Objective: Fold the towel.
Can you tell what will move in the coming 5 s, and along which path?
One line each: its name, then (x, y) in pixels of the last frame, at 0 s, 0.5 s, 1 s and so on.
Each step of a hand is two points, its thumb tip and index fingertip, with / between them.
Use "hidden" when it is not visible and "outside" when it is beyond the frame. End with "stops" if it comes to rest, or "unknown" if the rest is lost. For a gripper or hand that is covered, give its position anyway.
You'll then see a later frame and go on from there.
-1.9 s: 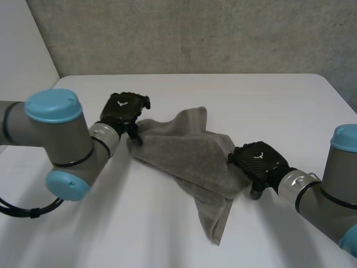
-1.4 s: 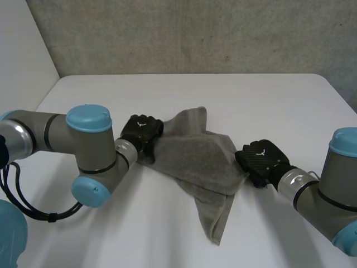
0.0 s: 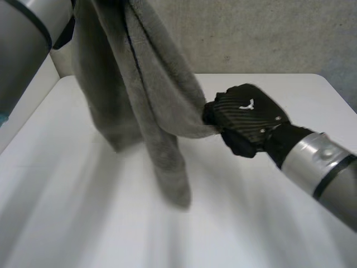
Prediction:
gray towel: (141, 88) (153, 127) (165, 165) (170, 181) (172, 177) (178, 160) (185, 143) (185, 145) (180, 153) stops
left hand: outside outside (155, 136)/(172, 90) (138, 151)/(153, 112) (116, 171)/(129, 139) (121, 162)/(134, 133) (126, 154)/(139, 128) (121, 166)/(138, 137) (114, 189)/(136, 155) (102, 185)/(120, 155) (102, 192)/(120, 164)
right hand: (224, 136)/(207, 121) (241, 141)/(220, 117) (257, 145)/(233, 113) (239, 161)/(211, 130) (206, 179)/(176, 152) (207, 171)/(180, 146) (208, 162)/(184, 140) (215, 167)/(189, 144) (239, 131)/(215, 98) (242, 143)/(229, 131) (247, 147)/(235, 134)

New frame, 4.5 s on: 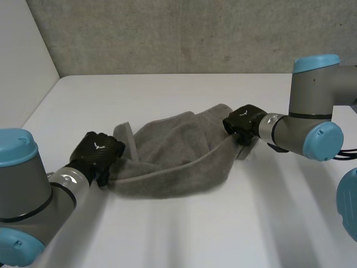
gray towel: (178, 154) (178, 155) (179, 155) (180, 134) (195, 123) (206, 104) (198, 80) (203, 115) (202, 124) (204, 127) (205, 128)
left hand: (102, 185)/(120, 155) (102, 192)/(120, 164) (102, 199)/(120, 174) (91, 157)/(105, 130) (87, 113)/(97, 91) (97, 116)/(107, 104) (95, 82)/(104, 68) (108, 113)/(121, 84) (124, 145)/(140, 104) (129, 143)/(144, 111) (130, 142)/(142, 118)
right hand: (242, 143)/(229, 131) (247, 147)/(235, 134) (251, 150)/(242, 136) (271, 111)/(260, 95) (290, 78)/(277, 62) (293, 91)/(277, 76) (267, 90)/(257, 73) (271, 106)/(257, 85) (274, 126)/(255, 102) (270, 138)/(252, 112) (269, 143)/(250, 117)

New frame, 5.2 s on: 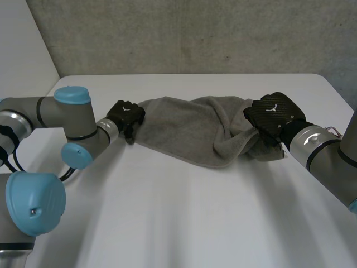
gray towel: (205, 128) (205, 128) (204, 128) (204, 129) (204, 129) (204, 129) (204, 128) (204, 127) (204, 126) (210, 141) (215, 157)
left hand: (131, 143)/(141, 121) (128, 137)/(140, 121) (124, 137)/(135, 116) (122, 139)/(133, 118) (122, 140)/(133, 118) (122, 135)/(132, 117) (117, 131)/(127, 117) (112, 127)/(121, 116) (107, 123)/(115, 115) (93, 135)/(102, 125) (81, 152)/(94, 137)
right hand: (269, 145)/(249, 118) (269, 145)/(249, 118) (269, 146)/(249, 119) (268, 146)/(249, 119) (268, 147)/(249, 120) (268, 147)/(249, 121) (270, 141)/(252, 116) (274, 134)/(256, 110) (277, 127)/(261, 104) (291, 122)/(276, 103) (303, 122)/(289, 106)

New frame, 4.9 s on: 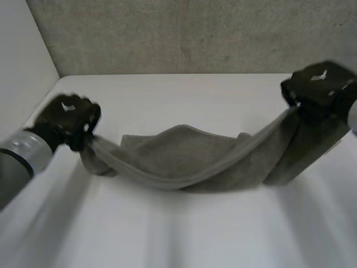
gray towel: (216, 156) (209, 163) (204, 169) (204, 169) (204, 169) (204, 148) (204, 128) (186, 47) (176, 102) (179, 126) (181, 125)
left hand: (79, 149)/(90, 136) (89, 167)/(109, 144) (94, 181)/(120, 153) (93, 172)/(112, 138) (91, 195)/(118, 168) (80, 150)/(100, 129) (69, 104)/(83, 90) outside (96, 104)/(103, 90) (90, 150)/(103, 128) (80, 147)/(89, 130)
right hand: (305, 119)/(291, 104) (298, 133)/(283, 116) (293, 145)/(278, 126) (293, 145)/(278, 127) (292, 146)/(277, 127) (309, 134)/(287, 114) (325, 121)/(297, 100) outside (255, 108)/(237, 87) (259, 156)/(239, 135) (274, 151)/(259, 130)

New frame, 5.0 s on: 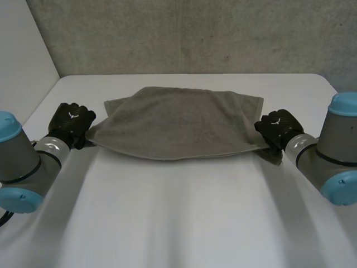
gray towel: (181, 125) (182, 111) (184, 98) (183, 88) (176, 94) (183, 117) (189, 139) (186, 148) (188, 149) (194, 149) (225, 152)
left hand: (80, 147)/(89, 130) (72, 113)/(81, 96) (65, 78)/(73, 63) (61, 57)/(69, 43) (68, 93)/(75, 79) (64, 128)/(74, 113) (71, 129)/(82, 107) (95, 137)/(108, 98) (94, 137)/(106, 84) (112, 152)/(126, 94) (119, 138)/(130, 75)
right hand: (274, 151)/(259, 130) (289, 109)/(275, 89) (303, 67)/(290, 47) (309, 42)/(297, 22) (290, 80)/(277, 57) (300, 103)/(286, 82) (305, 114)/(287, 91) (294, 123)/(276, 88) (303, 117)/(285, 73) (305, 157)/(289, 130) (282, 121)/(267, 98)

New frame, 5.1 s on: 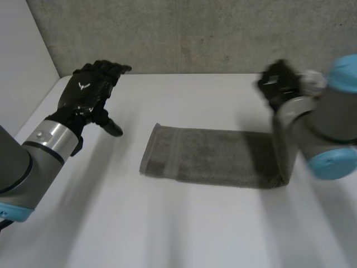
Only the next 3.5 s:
gray towel: (232, 153) (201, 153) (199, 155) (199, 155) (199, 155) (215, 158) (221, 161) (205, 161)
left hand: (120, 133)/(131, 69) (115, 139)/(119, 82) (115, 137)/(118, 79) (120, 143)/(125, 85) (125, 148)/(131, 90) (126, 148)/(132, 90) (131, 142)/(136, 82) (143, 129)/(148, 67)
right hand: (277, 111)/(261, 88) (169, 164)/(152, 145) (148, 170)/(129, 150) (198, 174)/(179, 150) (247, 177)/(229, 150) (278, 173)/(259, 146) (277, 165)/(255, 132) (235, 155)/(210, 105)

